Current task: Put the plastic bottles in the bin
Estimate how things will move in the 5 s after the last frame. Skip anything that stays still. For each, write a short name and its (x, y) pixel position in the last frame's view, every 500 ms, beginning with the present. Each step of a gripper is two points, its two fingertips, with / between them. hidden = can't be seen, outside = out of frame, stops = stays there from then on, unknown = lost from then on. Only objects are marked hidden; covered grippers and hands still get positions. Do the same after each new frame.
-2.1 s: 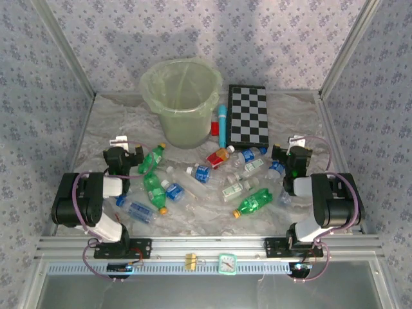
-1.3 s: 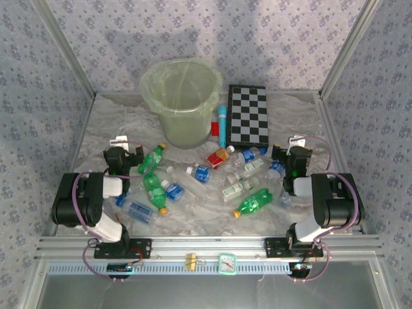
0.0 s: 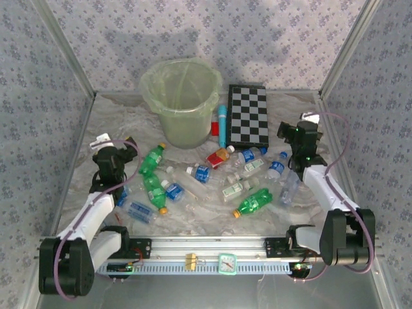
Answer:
clear bottle with white cap: (290, 187) (290, 187) (290, 187) (289, 185) (283, 155) (248, 103) (184, 72) (179, 88) (183, 117) hidden hidden
robot's left gripper: (106, 150)/(127, 139) (130, 160)/(148, 149) (133, 160)/(150, 147) (129, 160)/(146, 146) (120, 161)/(136, 146) (117, 165)/(132, 149) (112, 173)/(128, 157) (111, 178)/(128, 163) (110, 177)/(128, 162) (106, 175)/(124, 158) (105, 193)/(118, 171)
robot's right gripper: (287, 124)/(310, 131) (284, 156)/(305, 167) (284, 180)/(299, 191) (285, 180)/(296, 188) (291, 156)/(299, 162) (242, 86)/(251, 87) (178, 71)/(187, 69) (172, 91)/(184, 88) (170, 81)/(193, 76) (205, 86)/(231, 82) (244, 116)/(269, 116)

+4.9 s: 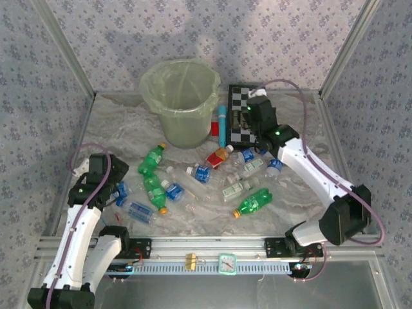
blue-label bottle with white cap: (126, 189) (126, 189) (126, 189) (126, 187) (125, 183) (108, 161) (111, 110) (163, 72) (175, 81) hidden (184, 115)
robot's left gripper: (104, 188)/(118, 166) (113, 204)/(123, 181) (118, 198)/(125, 175) (120, 199)/(126, 179) (119, 191)/(123, 178) (105, 160)/(110, 147) (107, 109)/(117, 101) (157, 69)/(170, 67) (173, 82)/(187, 81) (168, 84)/(190, 84) (130, 123)/(157, 121)
robot's right gripper: (237, 113)/(263, 111) (245, 131)/(270, 131) (241, 129)/(265, 129) (240, 131)/(264, 130) (239, 131)/(262, 131) (236, 132)/(259, 130) (234, 131)/(257, 130) (228, 141)/(249, 135) stops

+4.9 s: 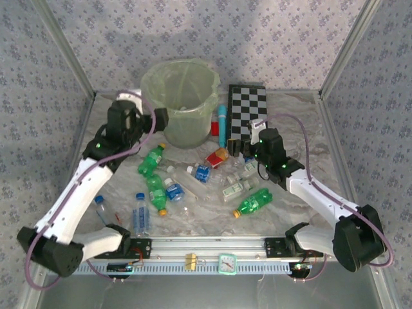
water bottle with blue cap: (141, 215) (141, 215) (141, 215) (140, 215) (139, 212) (126, 180) (136, 115) (160, 72) (176, 84) (189, 108) hidden
robot's left gripper: (136, 112)/(162, 110) (118, 176)/(142, 168) (126, 211)/(149, 200) (131, 216)/(147, 208) (134, 212)/(144, 207) (121, 179)/(130, 172) (125, 114)/(135, 108) (155, 61)/(167, 62) (177, 78)/(188, 80) (179, 85)/(195, 88) (172, 83)/(196, 87)
robot's right gripper: (231, 140)/(253, 136) (230, 139)/(251, 137) (229, 137)/(250, 135) (231, 138)/(252, 137) (231, 138)/(253, 137) (233, 137)/(254, 137) (236, 138)/(257, 138) (241, 136)/(262, 137) (244, 138)/(266, 139) (247, 139)/(269, 141) (257, 141)/(279, 147)

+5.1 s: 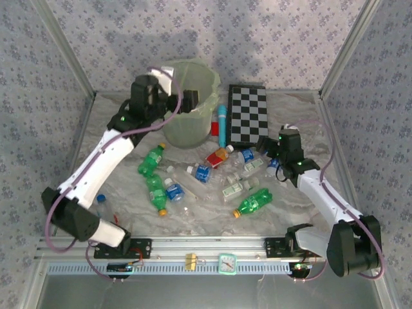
Pepsi bottle with blue cap: (274, 167) (274, 167) (274, 167) (275, 166) (267, 148) (236, 138) (225, 142) (224, 142) (221, 122) (219, 103) (186, 68)
robot's left gripper: (170, 88)/(194, 92) (176, 149)/(196, 149) (176, 151)/(195, 149) (174, 150)/(194, 148) (180, 145)/(200, 146) (205, 143)/(221, 148) (218, 146)/(231, 150) (224, 147)/(232, 149) (222, 146)/(226, 148) (216, 109)/(222, 113) (178, 70)/(187, 74)
robot's right gripper: (263, 141)/(285, 148) (277, 147)/(293, 156) (271, 152)/(285, 162) (273, 154)/(282, 160) (265, 132)/(274, 137) (231, 121)/(239, 124) (221, 126)/(229, 128) (221, 125)/(228, 128) (233, 118)/(247, 123) (245, 123)/(262, 130) (243, 125)/(260, 133)

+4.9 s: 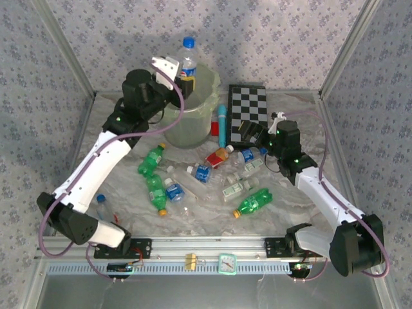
Pepsi bottle with blue cap: (187, 66) (183, 74) (183, 84) (184, 100) stops
clear bottle with white label: (248, 169) (248, 169) (248, 169) (248, 169) (248, 169) (248, 169) (248, 170) (247, 172) (247, 173) (242, 162) (236, 156)
green bottle with yellow cap: (254, 202) (254, 202) (254, 202) (254, 202) (254, 202) (254, 202) (254, 202) (255, 204) (258, 210) stops
robot's left gripper: (184, 74)/(192, 78) (177, 80)/(185, 82) (177, 90)/(189, 93) (172, 87)/(193, 91) (156, 97)/(180, 100) (164, 144)/(185, 143) (171, 157)/(192, 155) (167, 158)/(188, 155) (166, 157)/(187, 154) (175, 155)/(195, 155) (204, 153)/(219, 157)
robot's right gripper: (243, 125)/(260, 132) (244, 128)/(262, 136) (244, 131)/(262, 139) (242, 131)/(261, 138) (247, 139)/(267, 147) (253, 150)/(273, 162) (250, 160)/(268, 173) (249, 162)/(264, 174) (250, 159)/(261, 168) (250, 140)/(260, 149) (233, 137)/(243, 142)

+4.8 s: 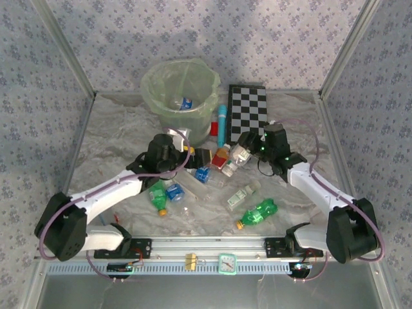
clear bottle with white label: (239, 156) (231, 156) (222, 155) (212, 134) (202, 108) (192, 82) (187, 88) (183, 100) hidden hidden hidden
robot's left gripper: (194, 150)/(210, 152) (214, 153)/(229, 159) (217, 154)/(227, 158) (218, 154)/(225, 156) (216, 143)/(224, 147) (194, 86)/(204, 92) (171, 71)/(182, 73) (171, 82)/(189, 86) (166, 79)/(188, 83) (139, 95)/(165, 95) (125, 145)/(149, 140)
robot's right gripper: (241, 138)/(252, 145) (222, 136)/(232, 141) (218, 136)/(227, 141) (218, 134)/(231, 140) (237, 127)/(253, 134) (241, 132)/(257, 140) (244, 133)/(261, 141) (244, 134)/(261, 143) (243, 136)/(261, 144) (239, 137)/(257, 144) (229, 137)/(247, 142)

